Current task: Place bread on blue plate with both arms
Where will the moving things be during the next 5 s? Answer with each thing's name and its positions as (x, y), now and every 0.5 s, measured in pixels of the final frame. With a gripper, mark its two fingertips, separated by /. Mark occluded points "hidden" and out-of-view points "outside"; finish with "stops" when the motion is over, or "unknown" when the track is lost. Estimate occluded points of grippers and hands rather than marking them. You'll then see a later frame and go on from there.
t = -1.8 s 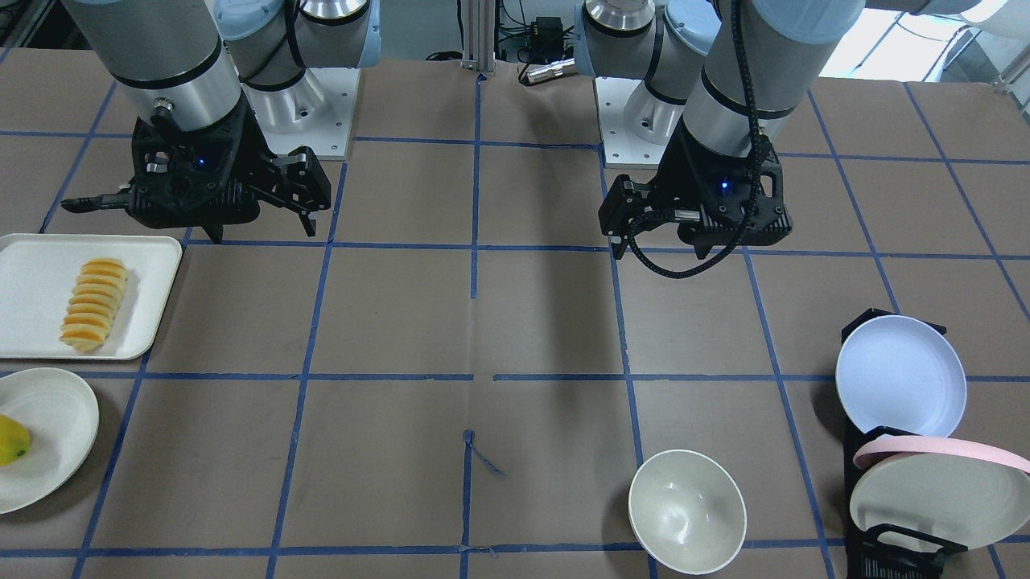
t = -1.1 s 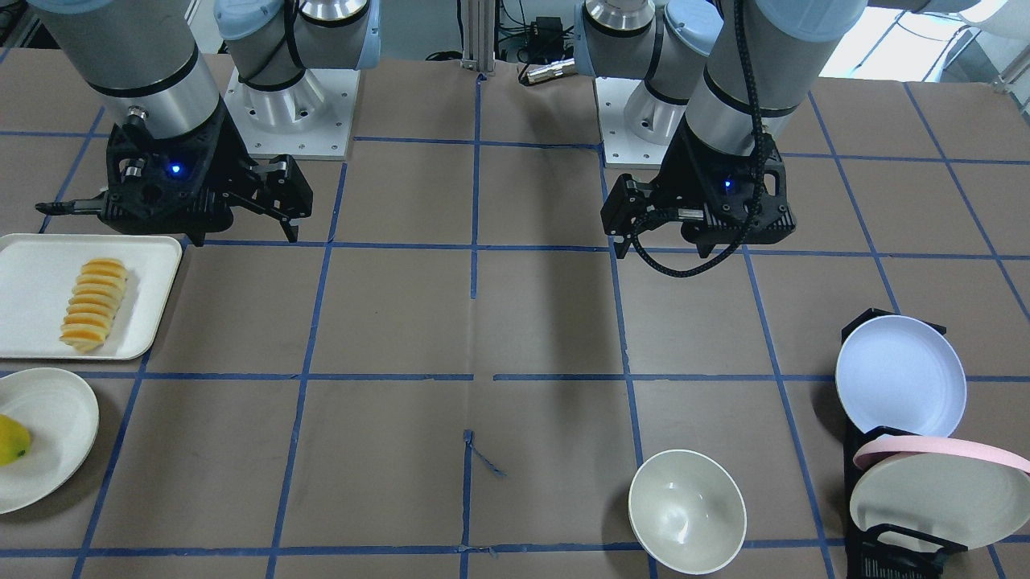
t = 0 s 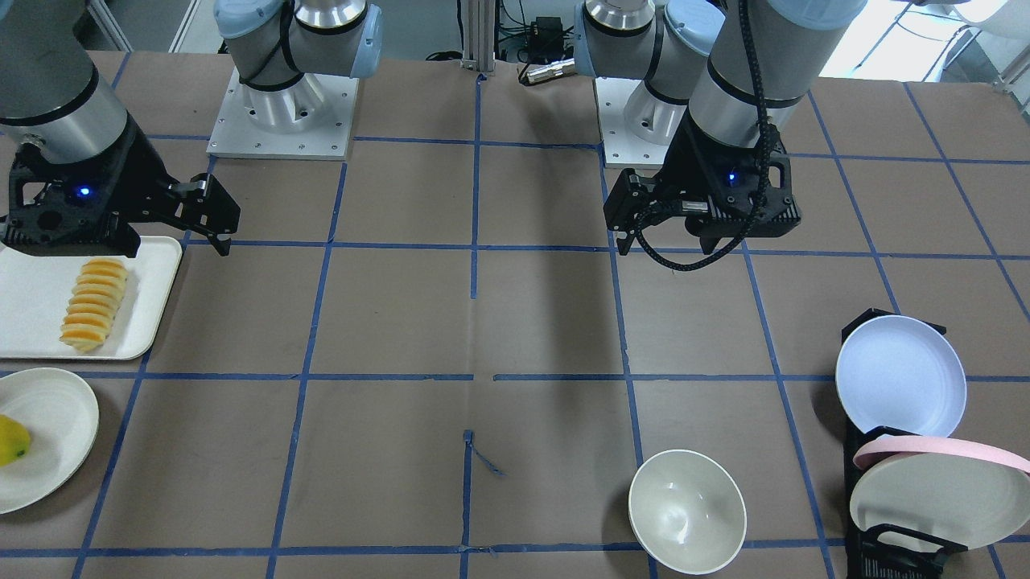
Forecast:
robot's right gripper: (224, 249)/(140, 251) (213, 250)/(128, 252) (203, 251)/(117, 253) (190, 251)/(104, 255) (186, 250)/(101, 255) (186, 250)/(101, 254) (186, 250)/(102, 254) (187, 249)/(104, 254) (180, 251)/(99, 256) (148, 255)/(70, 262) (132, 264)/(56, 272)

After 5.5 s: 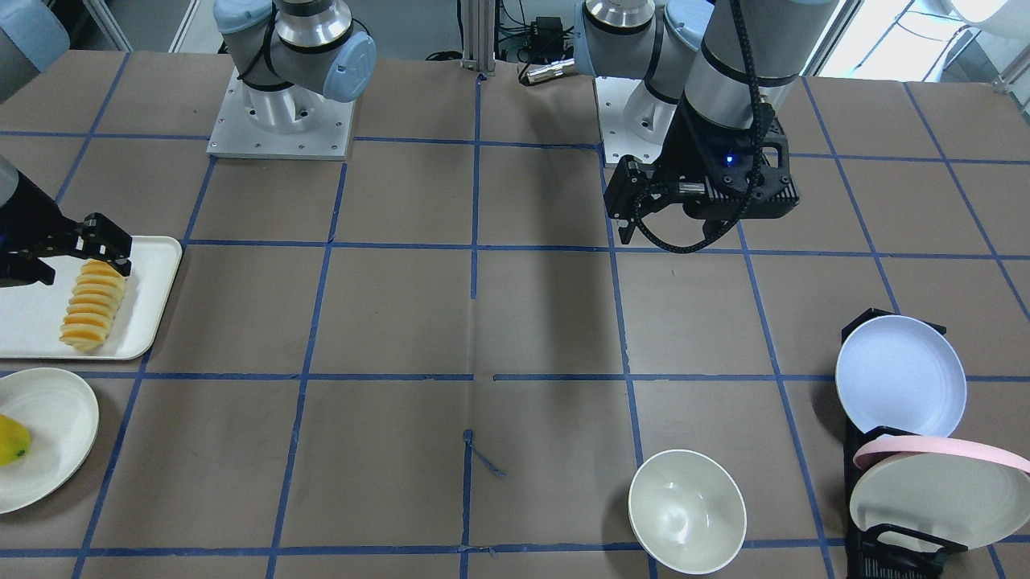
light blue plate: (900, 376) (900, 376) (900, 376) (900, 376) (900, 376) (900, 376) (900, 376) (900, 376) (896, 361) (889, 336) (883, 311)
robot's left gripper: (704, 237)/(627, 239) (704, 241)/(627, 242) (729, 237)/(652, 240) (739, 239)/(662, 242) (868, 252)/(804, 271) (977, 279)/(932, 307) (985, 327)/(952, 354) (968, 336)/(945, 360) (938, 353)/(937, 354) (945, 347)/(945, 347) (959, 298)/(959, 298)
robot's right gripper: (128, 271)/(57, 279) (141, 282)/(74, 288) (125, 283)/(61, 291) (122, 285)/(58, 293) (121, 288)/(60, 295) (126, 291)/(67, 299) (123, 295)/(64, 303) (125, 302)/(66, 309) (123, 305)/(69, 312) (112, 309)/(85, 312) (101, 309)/(93, 309)

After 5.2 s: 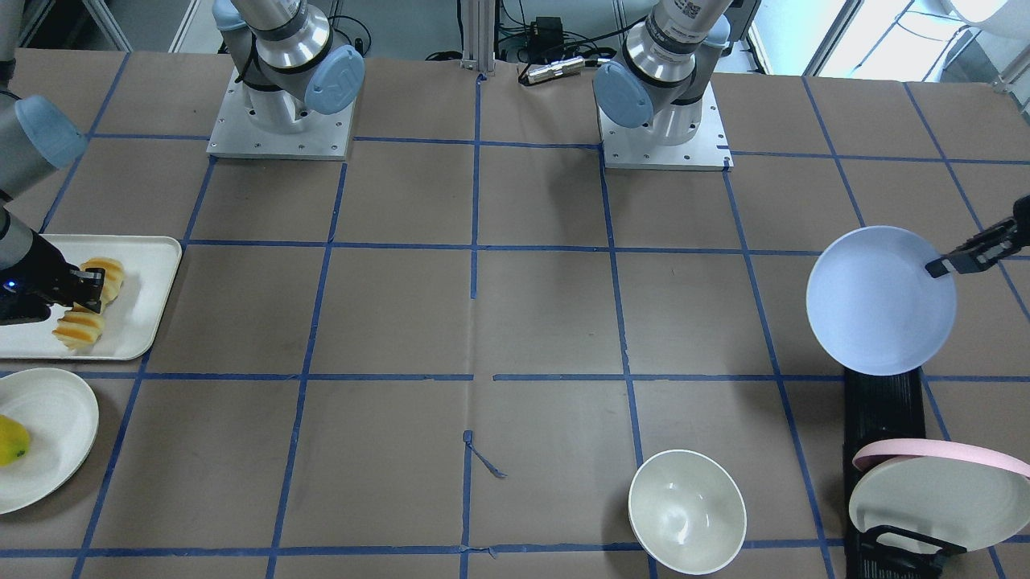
ridged yellow bread loaf: (88, 304) (81, 299) (74, 294) (129, 302) (200, 312) (292, 323) (386, 333) (447, 341) (461, 344) stops
light blue plate: (880, 301) (714, 310) (547, 320) (495, 332) (471, 346) stops
robot's left gripper: (933, 273)/(933, 273) (806, 274)/(806, 274) (619, 328)/(619, 328) (537, 353)/(537, 353) (528, 362)/(528, 362) (556, 365)/(523, 346) (647, 314)/(582, 288) (705, 250)/(630, 233) (717, 232)/(640, 221) (723, 235)/(646, 225) (730, 237)/(653, 227)
robot's right gripper: (97, 308)/(90, 309) (92, 298)/(84, 299) (83, 299)/(76, 299) (103, 300)/(95, 300) (202, 316)/(194, 316) (296, 329)/(289, 330) (413, 343)/(406, 344) (450, 345)/(444, 345) (473, 345)/(435, 342) (479, 351)/(422, 348) (370, 320)/(303, 319)

